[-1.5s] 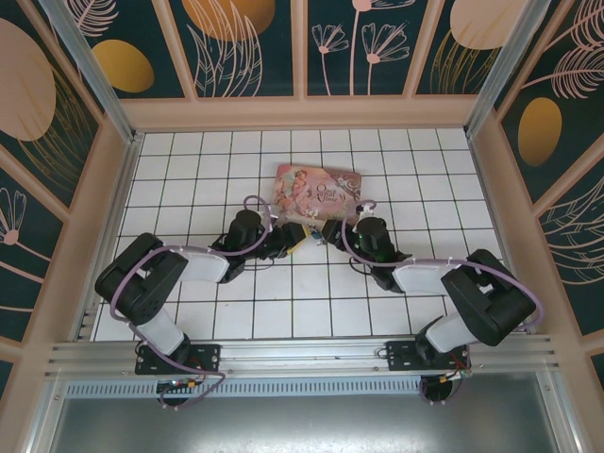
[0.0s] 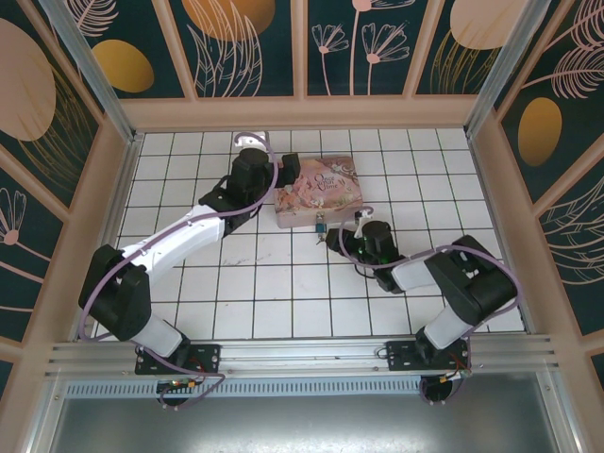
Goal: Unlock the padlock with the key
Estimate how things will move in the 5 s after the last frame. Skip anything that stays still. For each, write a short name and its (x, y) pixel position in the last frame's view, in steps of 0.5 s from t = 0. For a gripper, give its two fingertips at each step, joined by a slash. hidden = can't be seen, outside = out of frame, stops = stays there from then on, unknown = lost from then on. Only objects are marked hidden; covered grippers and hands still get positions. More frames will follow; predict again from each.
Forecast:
pink illustrated tin box: (318, 192) (318, 192) (318, 192) (318, 192) (319, 191) (320, 191) (321, 191) (322, 191) (326, 194) (330, 195) (332, 195)
small blue padlock: (321, 226) (321, 225) (320, 225) (320, 225) (321, 225) (322, 225) (323, 224) (324, 224) (329, 225) (334, 226) (339, 226)
robot's left gripper: (256, 159)/(290, 156) (252, 154)/(286, 151) (248, 156)/(281, 150) (246, 157)/(278, 149) (247, 157)/(278, 149) (244, 162)/(276, 156) (248, 171)/(280, 167) (252, 181)/(284, 178) (259, 200)/(291, 200) (263, 202)/(295, 202) (265, 202)/(296, 202)
robot's right gripper: (328, 232)/(339, 234) (320, 231)/(330, 233) (317, 229)/(325, 230) (318, 229)/(322, 230) (321, 229)/(321, 229) (322, 229)/(322, 229) (322, 229)/(322, 229) (323, 229)/(323, 229) (328, 232)/(328, 232) (334, 233)/(334, 233) (338, 232)/(338, 232)

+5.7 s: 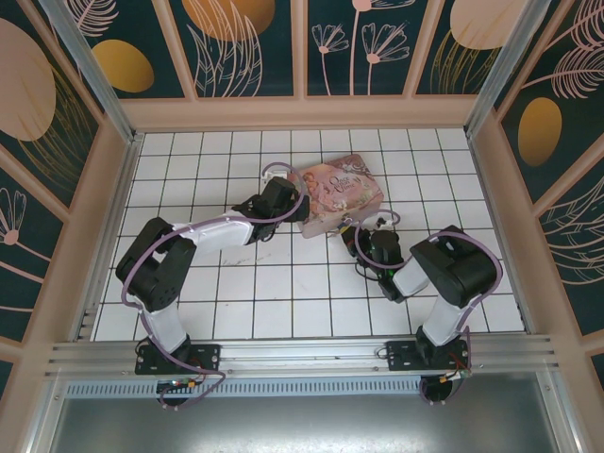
small blue padlock: (344, 226) (345, 224) (348, 222) (350, 220) (352, 219) (358, 217) (356, 221) (323, 253) (297, 278) stops
small silver keys on ring: (333, 233) (334, 232) (337, 230) (339, 229) (342, 227) (348, 224) (346, 228) (315, 260) (290, 286) stops
robot's left gripper: (268, 202)/(300, 202) (269, 202)/(300, 202) (271, 201)/(302, 201) (272, 201)/(303, 200) (274, 200)/(305, 200) (275, 200)/(305, 199) (275, 199)/(305, 199) (269, 200)/(301, 201) (263, 193)/(296, 192) (257, 193)/(291, 192) (226, 169)/(262, 165)
robot's right gripper: (345, 230)/(345, 230) (345, 228)/(345, 229) (347, 227)/(347, 227) (349, 225)/(349, 225) (351, 224)/(351, 224) (360, 221)/(360, 221) (356, 223)/(356, 223) (311, 267)/(311, 267) (298, 280)/(302, 283) (340, 250)/(352, 265) (388, 182)/(413, 202)

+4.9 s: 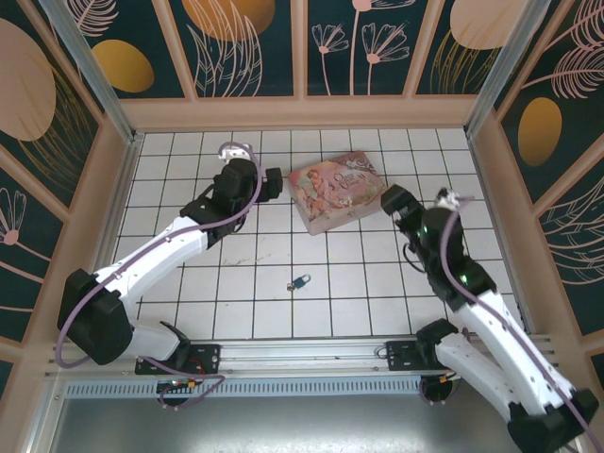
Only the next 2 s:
robot's left gripper: (236, 176)/(271, 172) (177, 148)/(215, 138) (155, 195)/(190, 186) (160, 212)/(193, 206) (162, 208)/(196, 203)
robot's right gripper: (391, 190)/(412, 211) (427, 176)/(454, 194) (418, 203)/(449, 214) (408, 204)/(440, 209) (410, 201)/(441, 205)

